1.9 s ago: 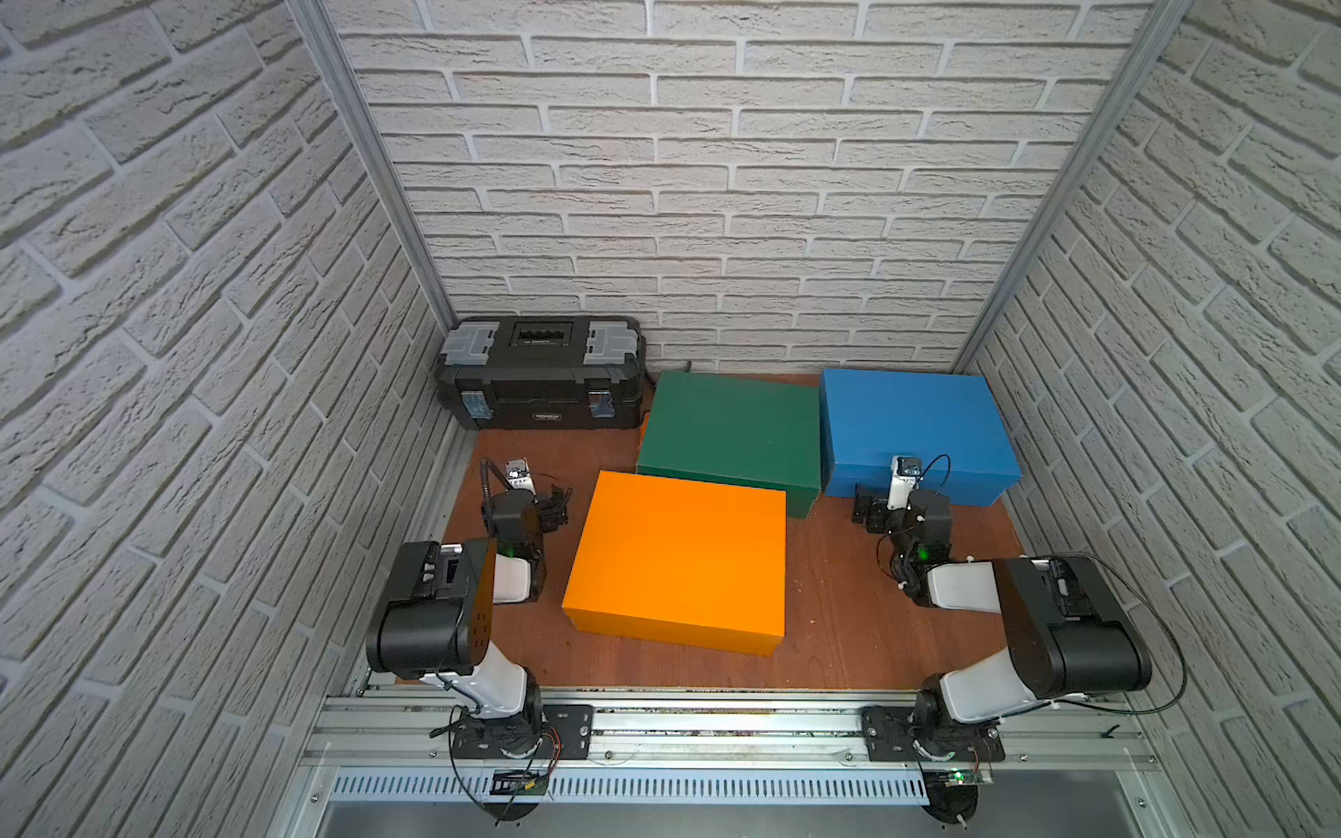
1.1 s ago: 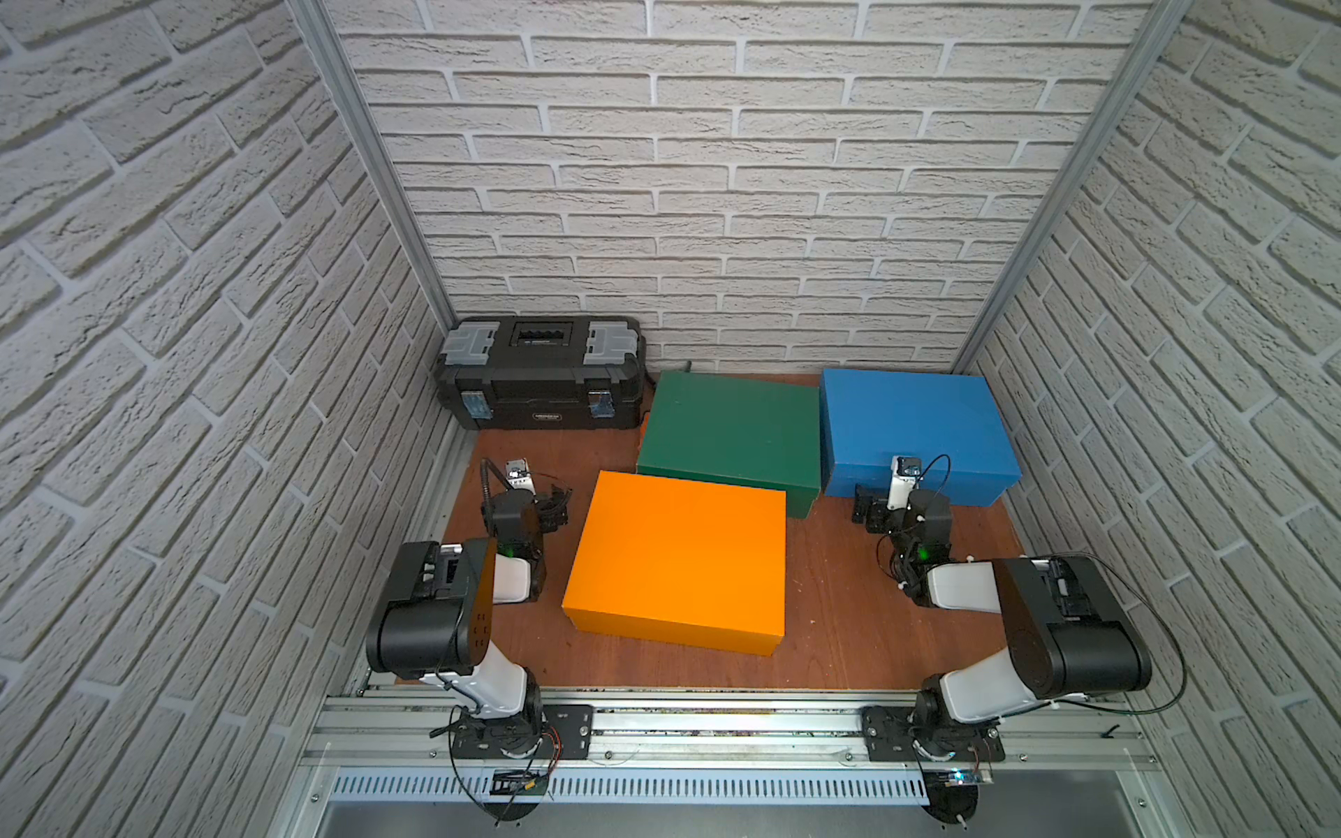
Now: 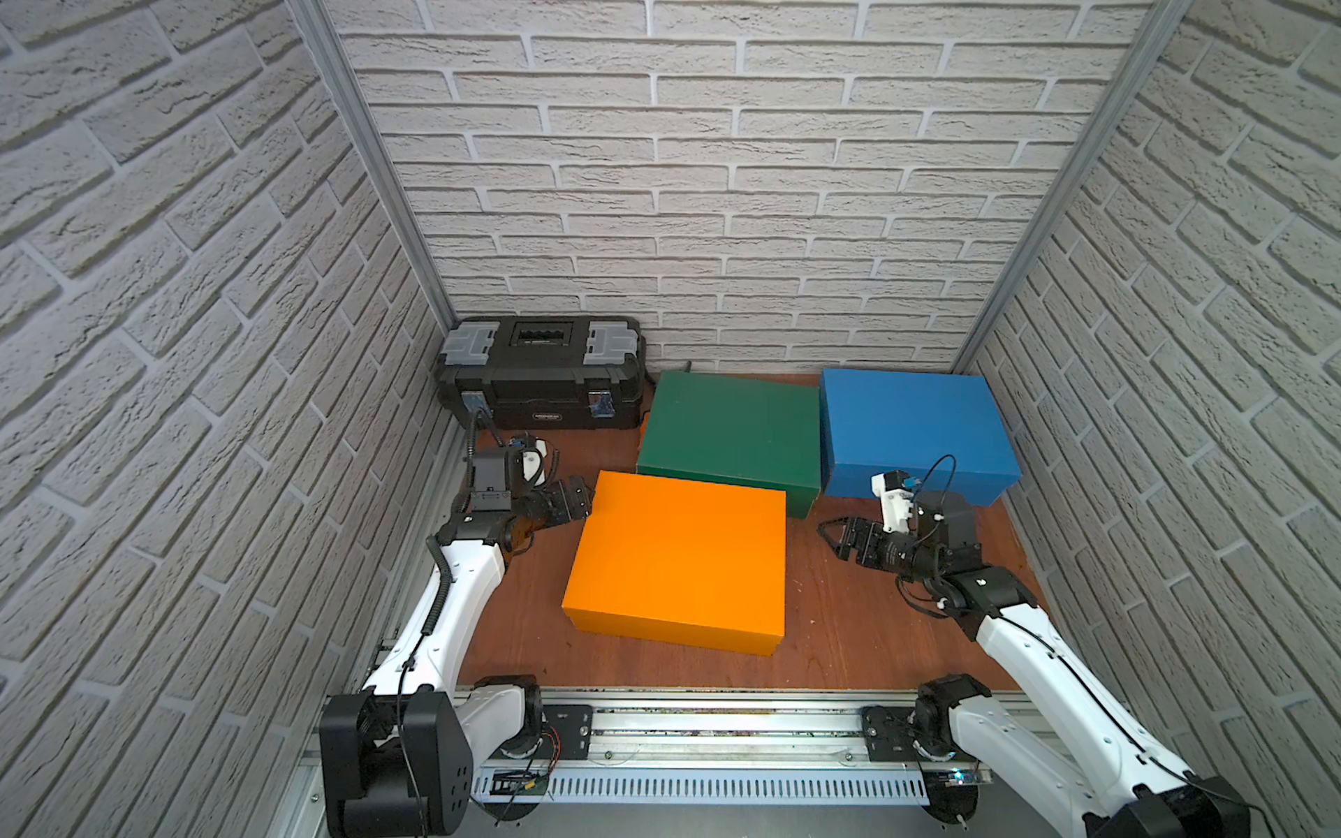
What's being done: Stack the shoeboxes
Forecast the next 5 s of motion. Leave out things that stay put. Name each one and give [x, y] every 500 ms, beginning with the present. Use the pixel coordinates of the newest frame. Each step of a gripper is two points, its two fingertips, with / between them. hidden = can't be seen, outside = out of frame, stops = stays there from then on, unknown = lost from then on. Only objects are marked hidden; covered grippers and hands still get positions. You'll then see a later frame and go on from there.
orange shoebox: [679, 561] [679, 561] [679, 561] [678, 552] [682, 532] [706, 469] [722, 429] [735, 413] stops
robot's left gripper: [545, 503]/[592, 491] [572, 527]/[613, 509] [589, 538]/[630, 520] [586, 534]/[627, 518] [585, 504]/[628, 491] [604, 449]/[646, 437] [641, 403]/[677, 389] [649, 385]/[684, 369] [643, 397]/[679, 379] stops
robot's right gripper: [818, 527]/[851, 536] [759, 556]/[793, 556] [742, 553]/[776, 553] [741, 549]/[773, 549] [745, 546]/[780, 546] [769, 470]/[804, 480] [793, 386]/[820, 406] [801, 373]/[826, 398] [808, 366]/[836, 394] [807, 404]/[833, 427] [805, 408]/[830, 430]

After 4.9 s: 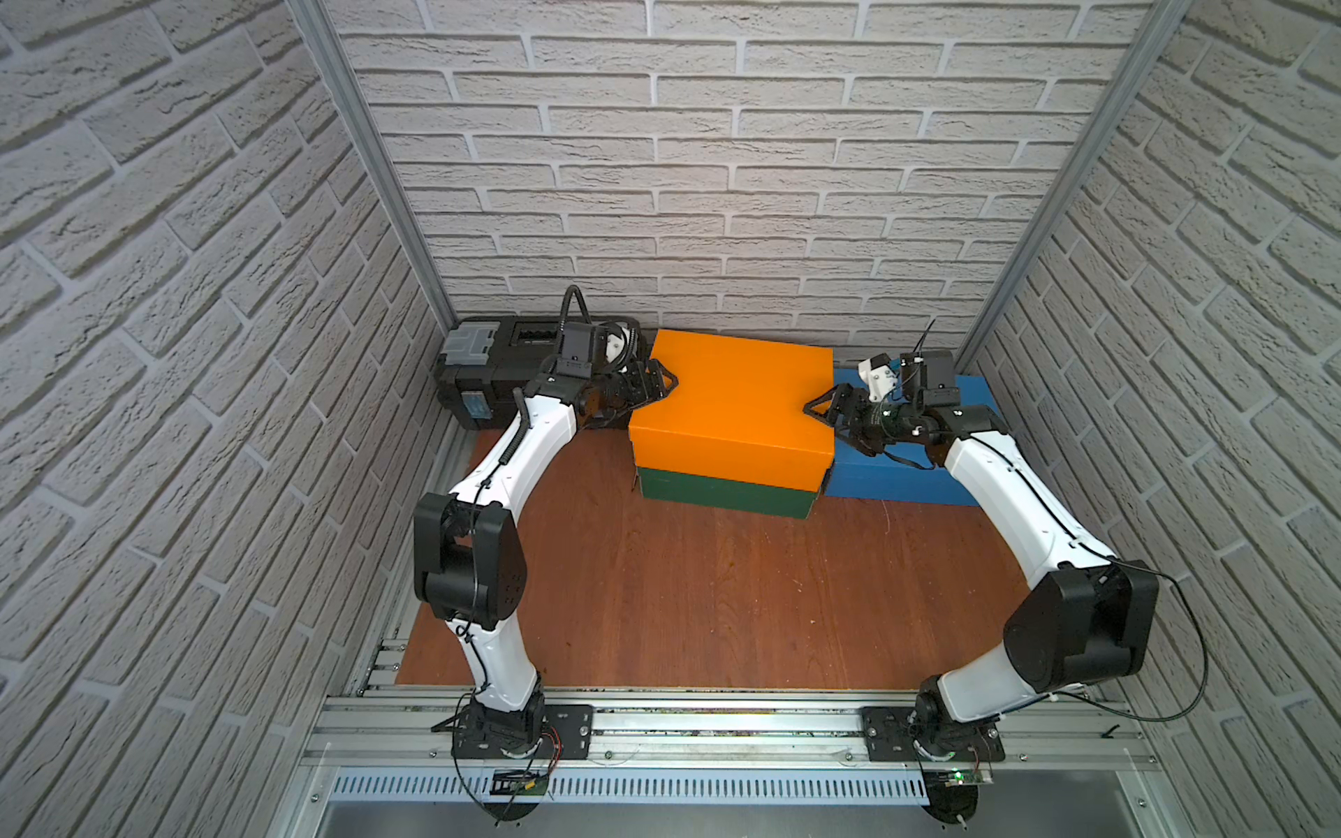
orange shoebox: [733, 411] [738, 406] [738, 406] [738, 406] [738, 406] [738, 406] [736, 410] [735, 415] [733, 419] [732, 434] [729, 440]
green shoebox: [731, 444] [731, 444] [731, 444] [731, 444] [731, 444] [731, 444] [731, 448] [730, 452] [729, 457] [726, 471] [725, 478]
robot's left gripper: [645, 397]/[679, 383] [650, 395]/[684, 380] [640, 392]/[677, 374] [587, 408]/[618, 390] [602, 459]/[621, 446] [618, 475]/[640, 459] [617, 479]/[644, 459] [615, 495]/[643, 474] [602, 512]/[633, 491] [593, 526]/[627, 504] [580, 526]/[617, 505]
robot's right gripper: [805, 408]/[830, 431] [801, 406]/[827, 428] [803, 395]/[834, 421] [869, 390]/[894, 411] [845, 481]/[853, 490] [828, 480]/[835, 488] [819, 478]/[828, 488] [818, 476]/[827, 487] [812, 487]/[823, 497] [813, 509]/[832, 524] [823, 507]/[849, 523]

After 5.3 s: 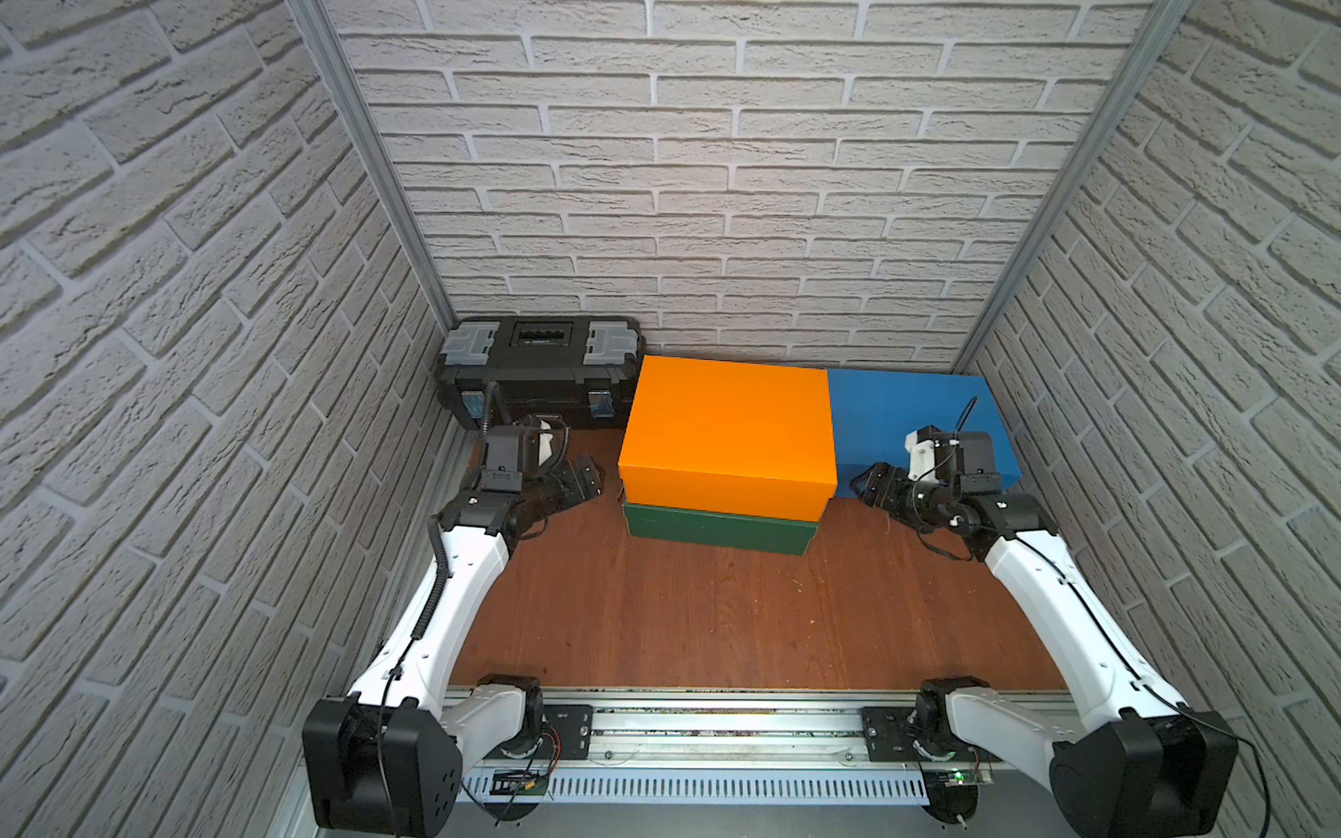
robot's left gripper: [560, 492]/[603, 473] [610, 403]/[660, 401] [699, 381]/[749, 390] [726, 380]/[775, 391] [734, 388]/[783, 401] [732, 399]/[780, 413] stops
robot's right gripper: [852, 484]/[886, 502] [917, 439]/[964, 466] [953, 433]/[1002, 460] [987, 438]/[1035, 469] [980, 453]/[1018, 483] [976, 476]/[1004, 501] [987, 454]/[1028, 487] [979, 442]/[1019, 471] [969, 436]/[1001, 459] [946, 466]/[974, 489] [984, 427]/[1030, 454]

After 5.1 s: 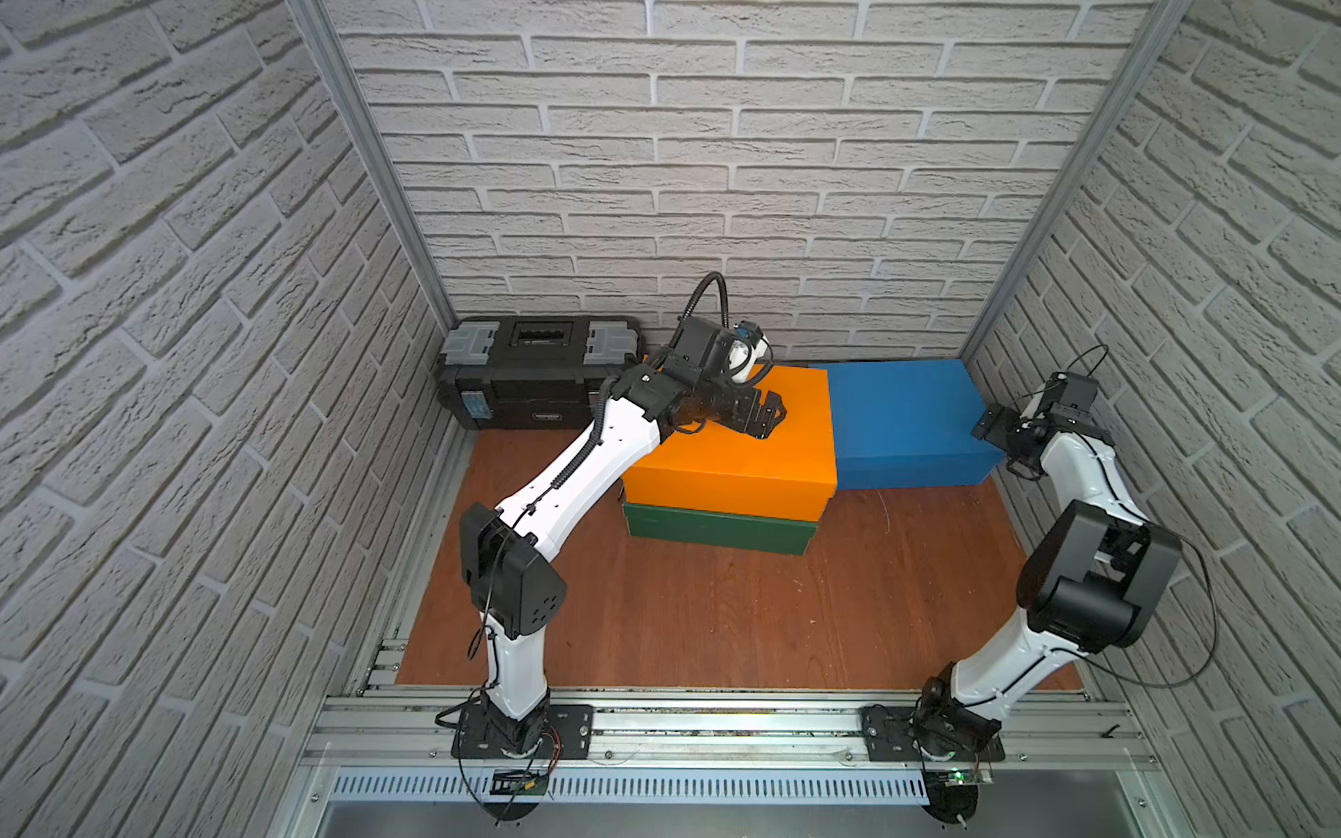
orange shoebox: [729, 440] [729, 440] [726, 440] [717, 440] [714, 440] [714, 440] [714, 440] [714, 440] [714, 440] [706, 440] [692, 439]
green shoebox: [725, 478] [725, 478] [724, 478] [713, 478] [710, 478] [710, 478] [710, 478] [710, 478] [710, 478] [704, 478] [692, 477]
blue shoebox: [905, 423] [905, 423] [899, 426] [900, 446] [904, 460] [905, 463] [905, 463] [905, 463] [905, 463] [901, 470] [890, 486]
robot's left gripper: [737, 396]/[783, 414] [734, 406]/[780, 423] [730, 407]/[776, 422] [720, 406]/[765, 419] [718, 406]/[764, 419] [739, 403]/[788, 423] [771, 418]/[818, 444] [776, 412]/[823, 438] [787, 415]/[833, 441] [788, 418]/[835, 444] [798, 428]/[846, 456]
robot's right gripper: [982, 426]/[1027, 452] [975, 412]/[1018, 434] [964, 428]/[991, 444] [961, 469]/[983, 486] [966, 496]/[1003, 525] [967, 430]/[1009, 454] [963, 411]/[1008, 425] [962, 417]/[1007, 431] [965, 403]/[1008, 414] [960, 417]/[995, 428] [957, 456]/[992, 473]

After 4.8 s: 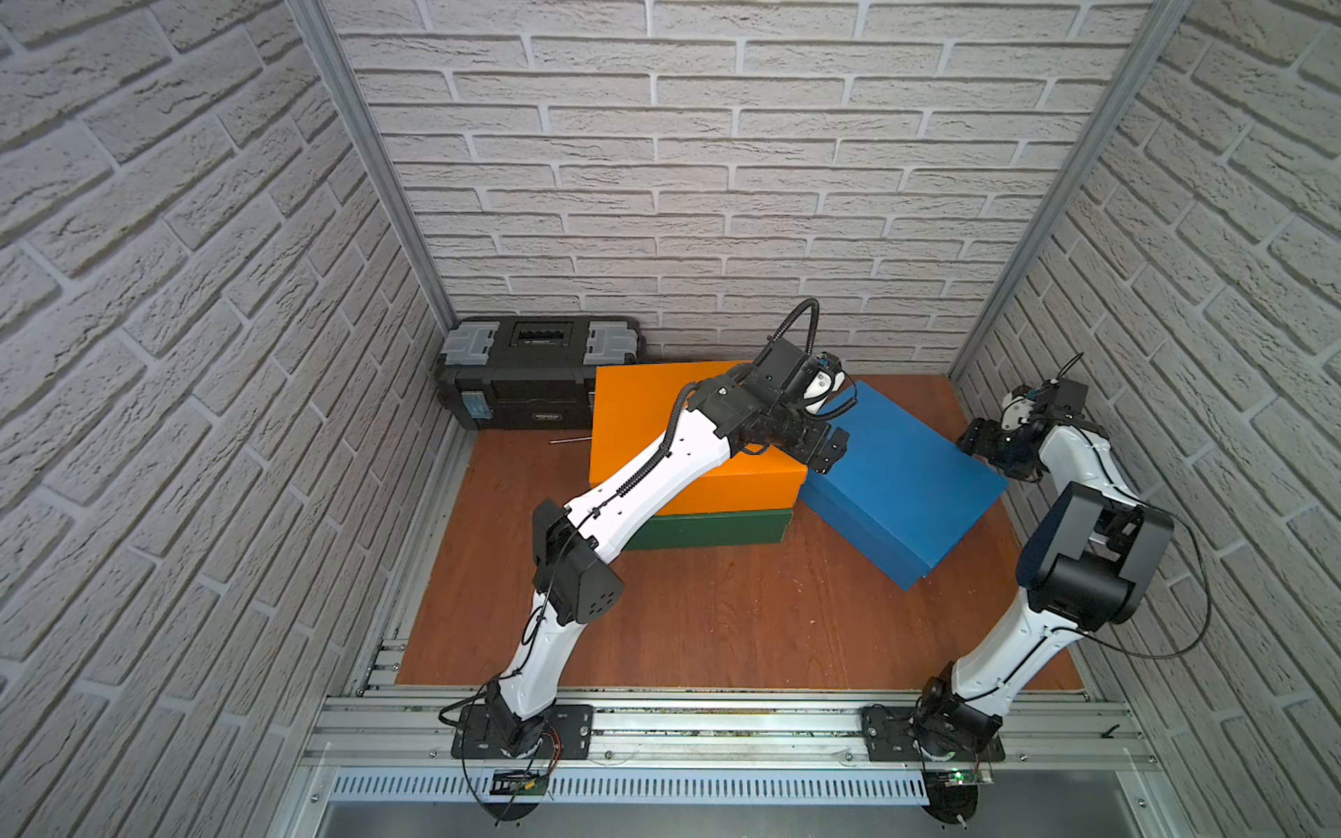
blue shoebox: [897, 480] [876, 499] [863, 503] [863, 503] [864, 503] [868, 503] [880, 505] [888, 506] [901, 490] [917, 463] [934, 443]
robot's left gripper: [796, 424]/[843, 452] [797, 446]/[847, 474] [803, 480]/[858, 507] [782, 513]/[838, 531] [790, 519]/[845, 525] [800, 530]/[855, 535] [813, 536]/[867, 538] [827, 541]/[880, 541] [832, 535]/[885, 537] [838, 517]/[892, 524] [852, 487]/[907, 495]
robot's right gripper: [959, 443]/[994, 459] [947, 486]/[983, 507] [949, 502]/[992, 528] [948, 481]/[988, 507] [917, 485]/[947, 512] [916, 482]/[945, 510] [918, 492]/[948, 519] [931, 501]/[962, 533] [954, 488]/[980, 513] [973, 456]/[997, 481] [1004, 412]/[1026, 439]

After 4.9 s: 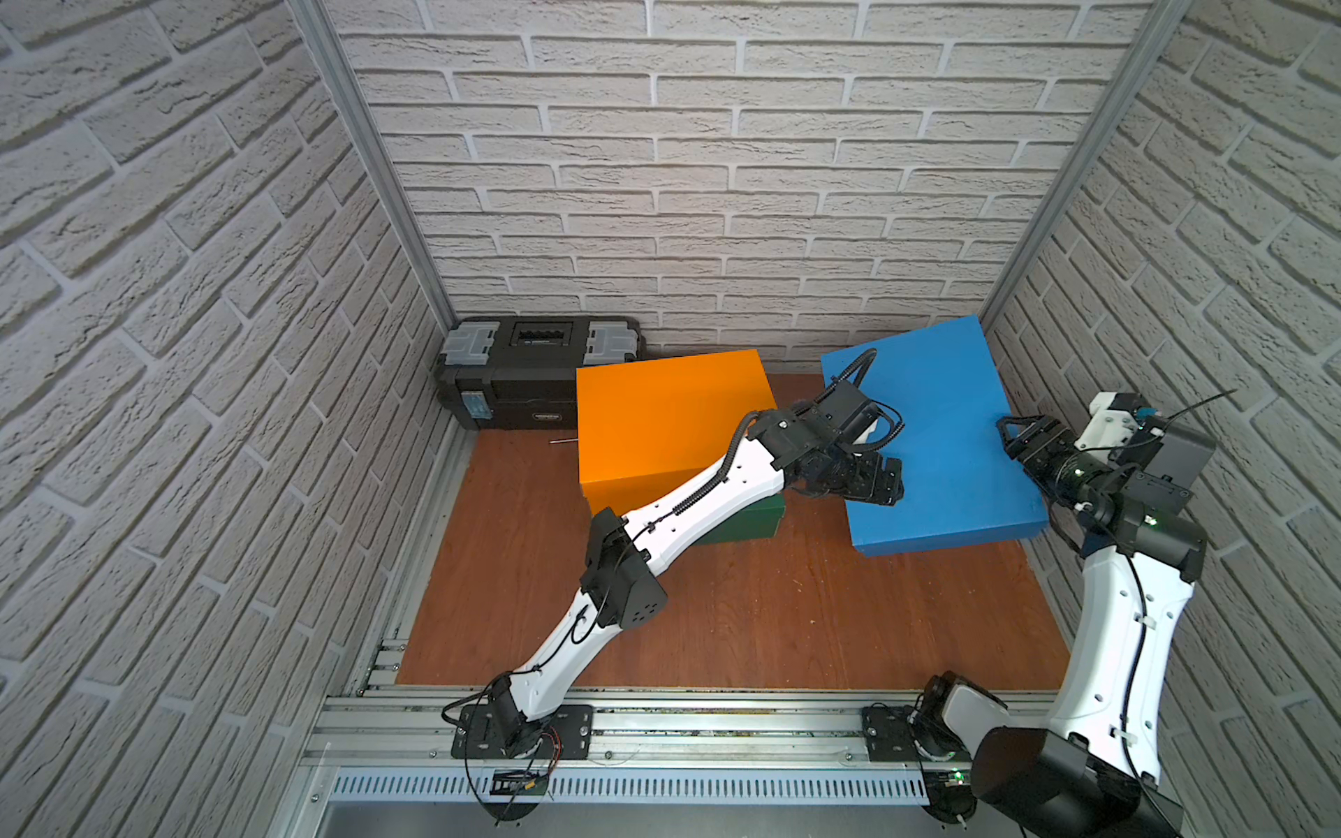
blue shoebox: [930, 440] [945, 470] [922, 505] [922, 505] [921, 505] [914, 500] [925, 461] [922, 403] [883, 370] [826, 359] [775, 371]
robot's left gripper: [850, 490]/[906, 497] [880, 452]/[938, 464] [851, 472]/[908, 484] [833, 495]/[885, 496] [849, 500]/[897, 492] [846, 501]/[894, 493] [853, 460]/[905, 455] [848, 426]/[902, 422] [811, 406]/[869, 400] [772, 413]/[833, 406] [731, 451]/[790, 444]
robot's right gripper: [999, 421]/[1023, 448] [985, 375]/[1001, 401] [967, 439]/[1001, 474] [967, 478]/[1010, 515] [958, 478]/[986, 514] [956, 483]/[974, 513] [982, 445]/[998, 476] [995, 383]/[1011, 415] [951, 324]/[968, 353] [895, 278]/[914, 304] [796, 276]/[816, 299]

